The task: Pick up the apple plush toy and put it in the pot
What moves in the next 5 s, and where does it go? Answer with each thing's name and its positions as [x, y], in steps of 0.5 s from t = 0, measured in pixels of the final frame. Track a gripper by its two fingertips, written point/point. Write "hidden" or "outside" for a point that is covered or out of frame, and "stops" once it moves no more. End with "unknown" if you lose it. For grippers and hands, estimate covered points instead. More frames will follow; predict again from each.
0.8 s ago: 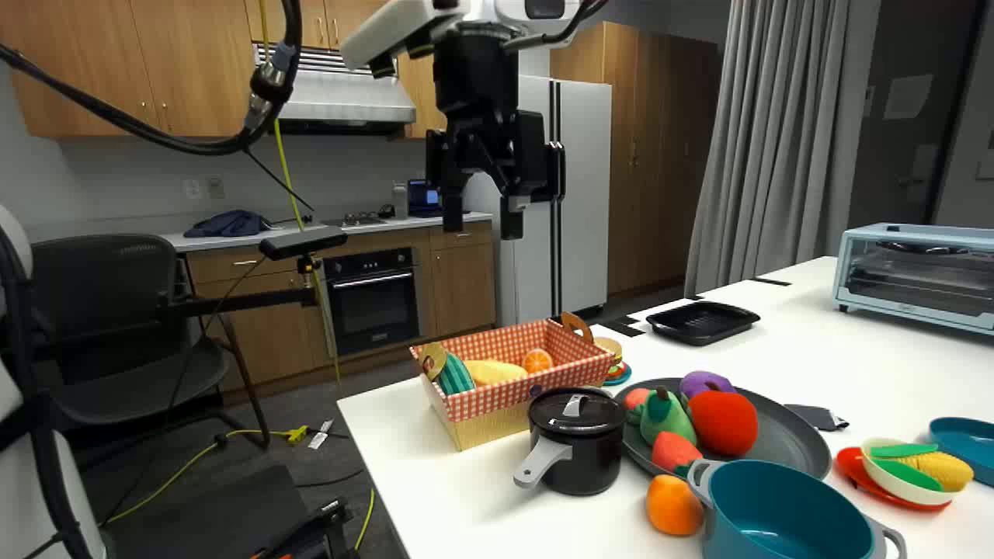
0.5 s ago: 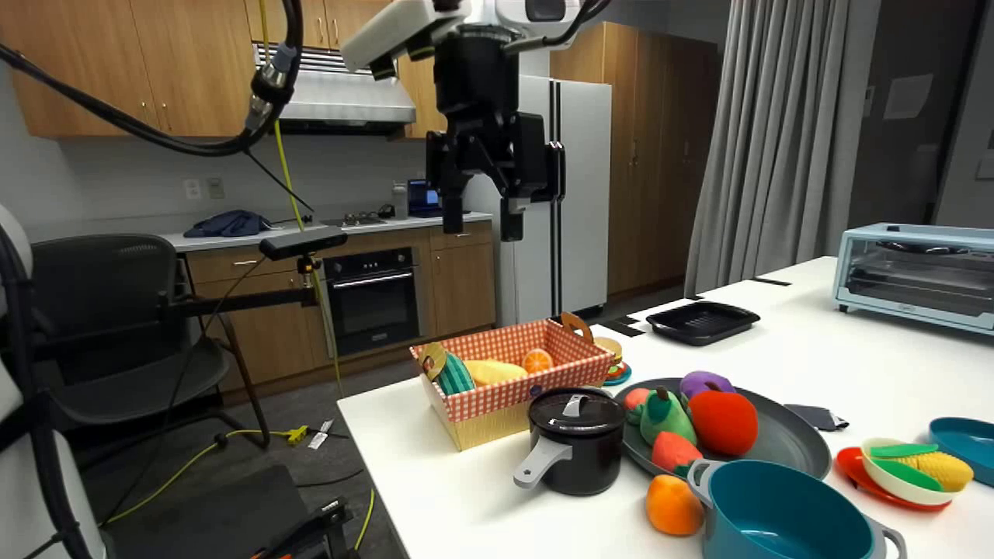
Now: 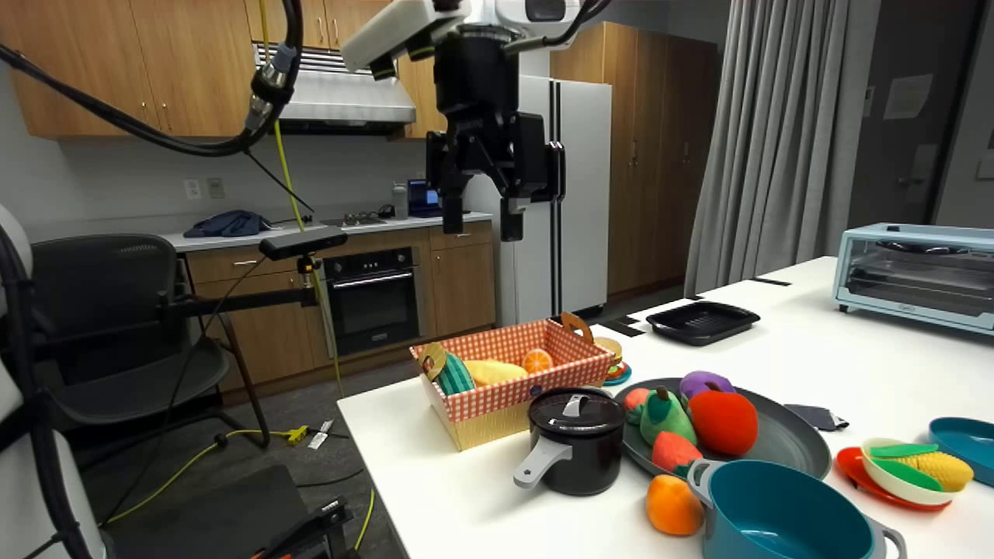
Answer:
gripper: [509, 239]/[456, 233] [509, 239]/[456, 233] [509, 240]/[456, 233] [529, 265]/[475, 255] [610, 305]/[546, 296] [680, 335]/[609, 328] [758, 332]/[679, 342] [756, 355]/[687, 365] [767, 389]/[699, 395] [756, 420]/[695, 422] [735, 413]/[713, 414]

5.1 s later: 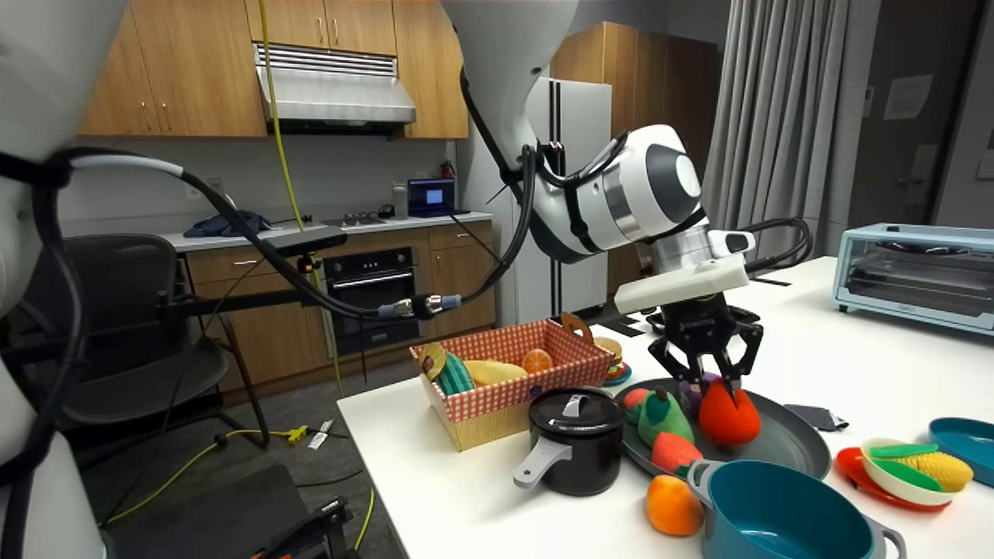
red apple plush toy: [728, 415] [720, 349] [724, 364] [736, 398] [756, 444] [764, 459] [768, 476] [779, 527] [767, 525] stops
gripper: [734, 408]/[714, 409] [723, 345]/[708, 347] [723, 335]/[707, 338] [738, 392]/[720, 391] [763, 444]/[743, 440] [766, 453]/[746, 447] [787, 452]/[728, 437] [803, 442]/[707, 421] [775, 411]/[687, 395] [709, 316]/[636, 305] [659, 284]/[591, 275]

